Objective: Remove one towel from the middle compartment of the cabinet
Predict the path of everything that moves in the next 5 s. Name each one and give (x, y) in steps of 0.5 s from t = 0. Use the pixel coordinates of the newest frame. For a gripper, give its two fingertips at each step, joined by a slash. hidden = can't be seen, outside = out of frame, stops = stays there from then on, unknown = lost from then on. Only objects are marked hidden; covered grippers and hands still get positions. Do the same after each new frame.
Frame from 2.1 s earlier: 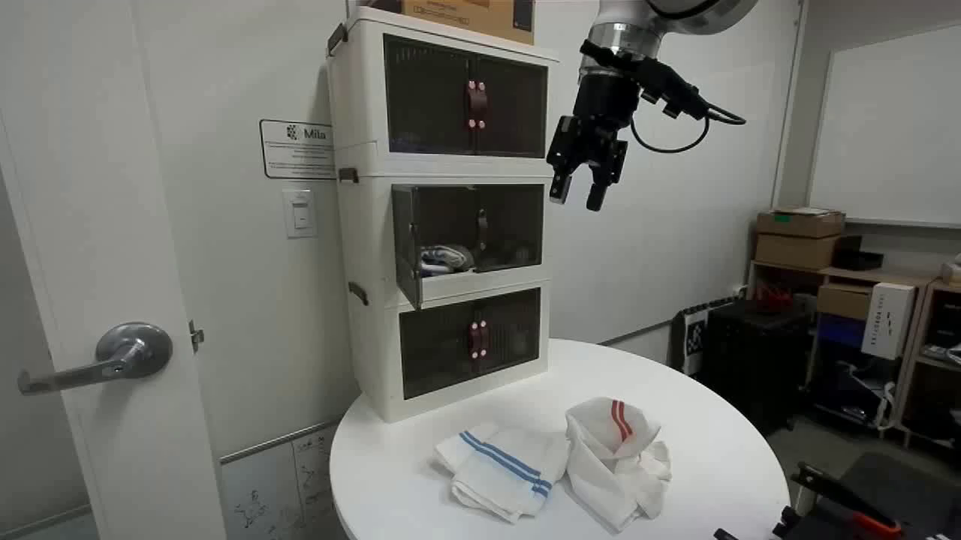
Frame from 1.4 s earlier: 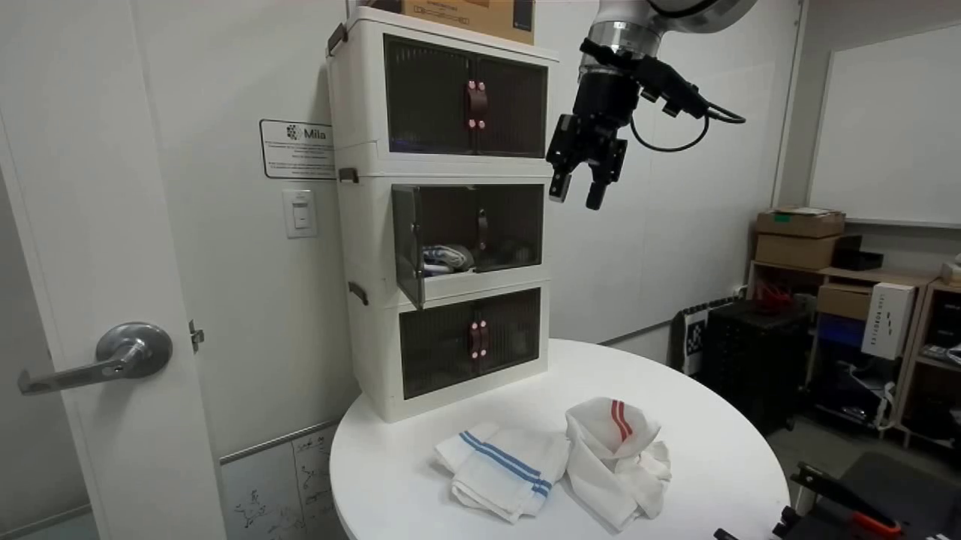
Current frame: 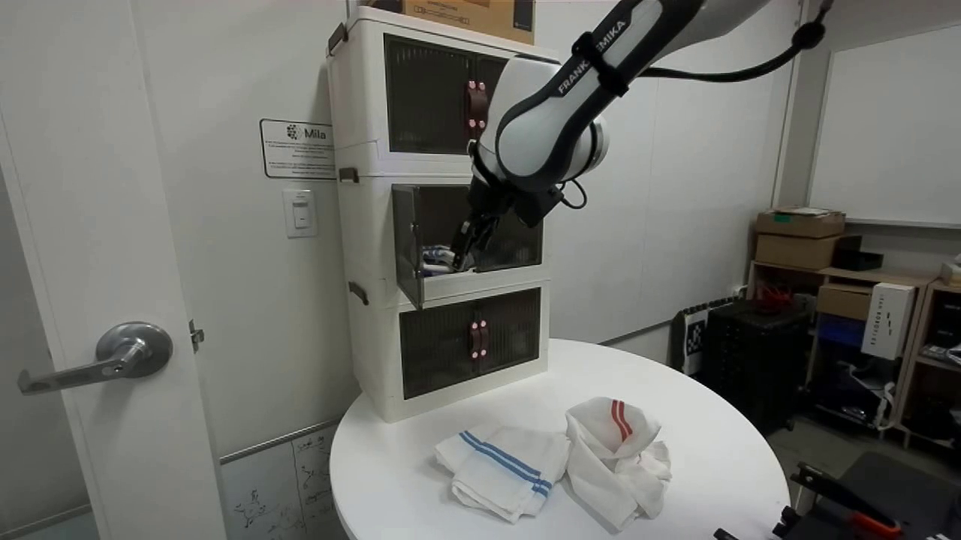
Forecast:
gripper: (479, 249)/(457, 268) (466, 243)/(452, 269) (456, 237)/(445, 266) (447, 234)/(438, 266) (446, 237)/(437, 270) (446, 239)/(437, 271) (446, 229)/(435, 262) (445, 234)/(435, 263) (440, 244)/(436, 255) (437, 251)/(436, 254) (421, 234)/(419, 237)

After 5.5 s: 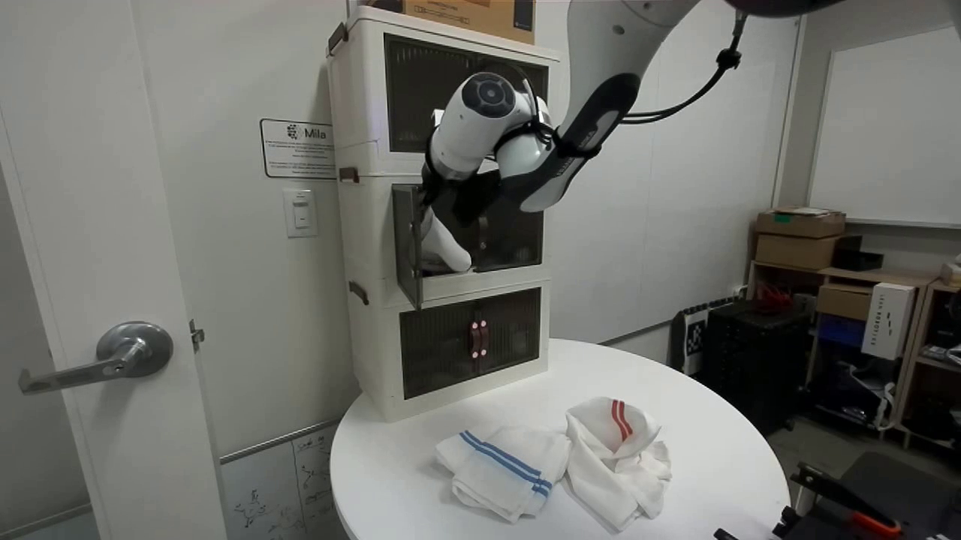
crumpled white towel with blue stripes: (437, 243) (459, 236) (485, 241) (517, 265) (544, 290) (562, 305) (585, 316) (602, 331) (609, 340) (617, 359) (627, 381)
gripper: (423, 206)/(419, 209) (453, 187)/(449, 190) (487, 186)/(483, 188) (512, 215)/(509, 218) (541, 244)/(538, 247) (558, 257)/(555, 260) (585, 271)/(582, 273) (600, 285)/(597, 287) (605, 294)/(602, 297) (606, 317)/(604, 320) (631, 348)/(630, 352)

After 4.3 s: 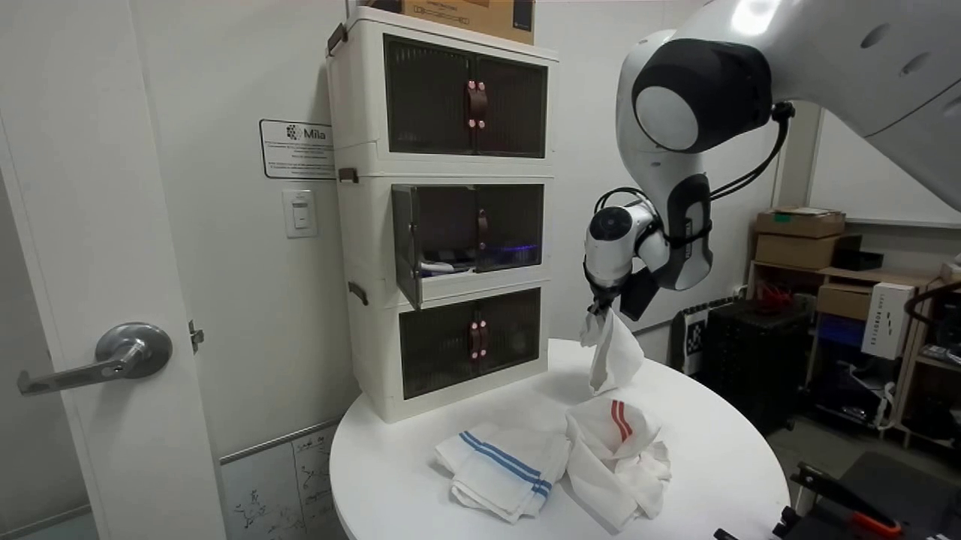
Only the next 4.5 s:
crumpled white towel with blue stripes: (614, 351) (624, 375) (632, 392) (640, 408) stops
gripper: (605, 307)/(603, 310) (619, 339)/(618, 342) (653, 360)/(651, 373) (637, 343)/(632, 374) (619, 355)/(604, 383) (605, 370)/(575, 388) (591, 375)/(551, 374) (565, 342)/(524, 317) (536, 294)/(495, 268) (543, 267)/(501, 257)

